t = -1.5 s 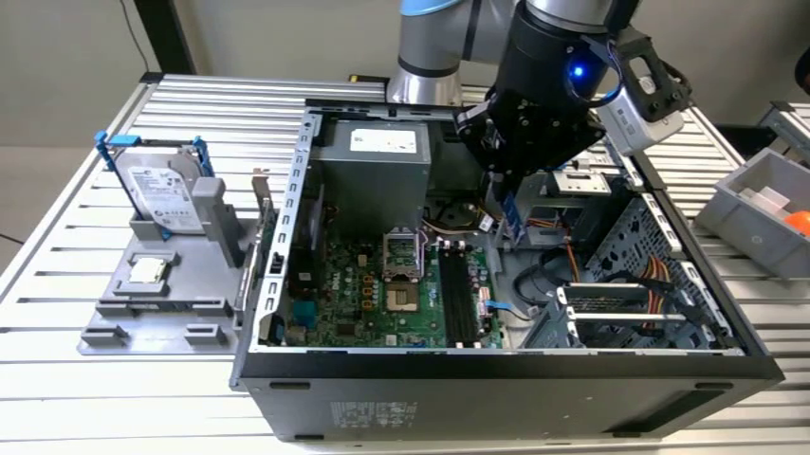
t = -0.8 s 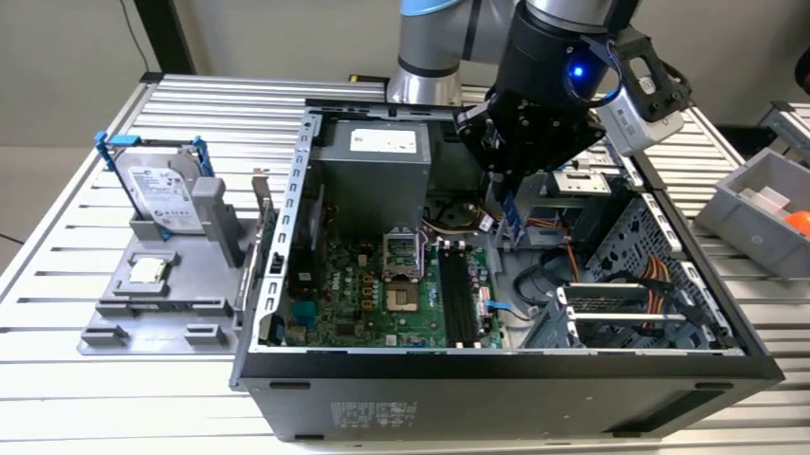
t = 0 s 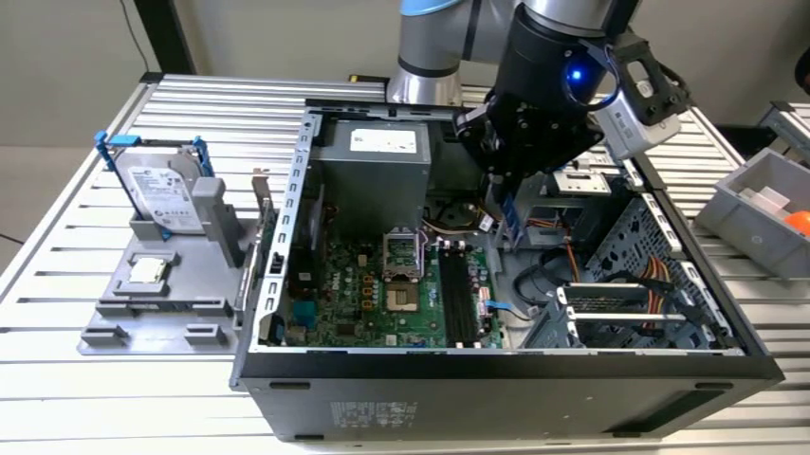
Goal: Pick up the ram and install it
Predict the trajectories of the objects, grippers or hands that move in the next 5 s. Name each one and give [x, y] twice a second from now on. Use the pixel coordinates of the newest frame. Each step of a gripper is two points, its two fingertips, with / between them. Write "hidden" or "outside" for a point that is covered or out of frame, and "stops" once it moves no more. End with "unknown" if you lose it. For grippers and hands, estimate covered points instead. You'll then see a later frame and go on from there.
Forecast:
RAM stick: [502, 198] [502, 200] [501, 202] [500, 204] [500, 207] [498, 211] [496, 214] [495, 217] [494, 220] stops
gripper: [502, 196]/[502, 196] [502, 198]/[502, 198] [502, 198]/[502, 198] [501, 201]/[501, 201] [500, 204]/[500, 204] [499, 207]/[499, 207] [497, 211]/[497, 211] [496, 214]/[496, 214] [495, 217]/[495, 217] stops

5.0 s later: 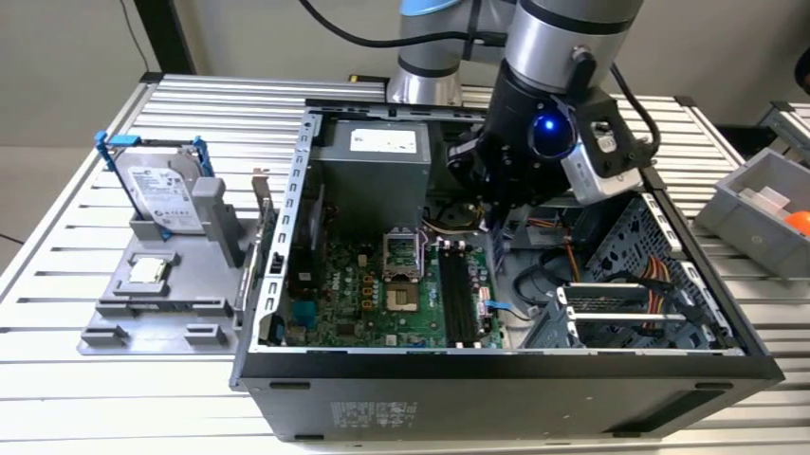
RAM stick: [492, 225] [492, 228] [491, 230] [491, 231] [491, 233] [491, 234] [491, 235] [490, 237] stops
gripper: [494, 222]/[494, 222] [493, 224]/[493, 224] [492, 227]/[492, 227] [492, 229]/[492, 229] [493, 230]/[493, 230] [492, 230]/[492, 230] [492, 233]/[492, 233] [491, 235]/[491, 235] stops

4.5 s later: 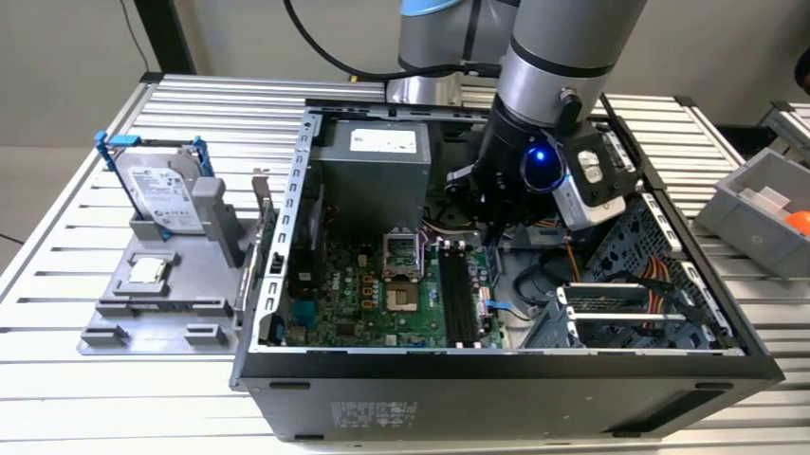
RAM stick: [489, 241] [489, 241] [488, 242] [488, 243] [487, 245] [487, 247] [486, 249] [486, 252] [485, 255] stops
gripper: [489, 239]/[489, 239] [489, 240]/[489, 240] [489, 240]/[489, 240] [489, 241]/[489, 241] [488, 244]/[488, 244] [487, 246]/[487, 246] [486, 249]/[486, 249] [486, 250]/[486, 250] [485, 253]/[485, 253] stops

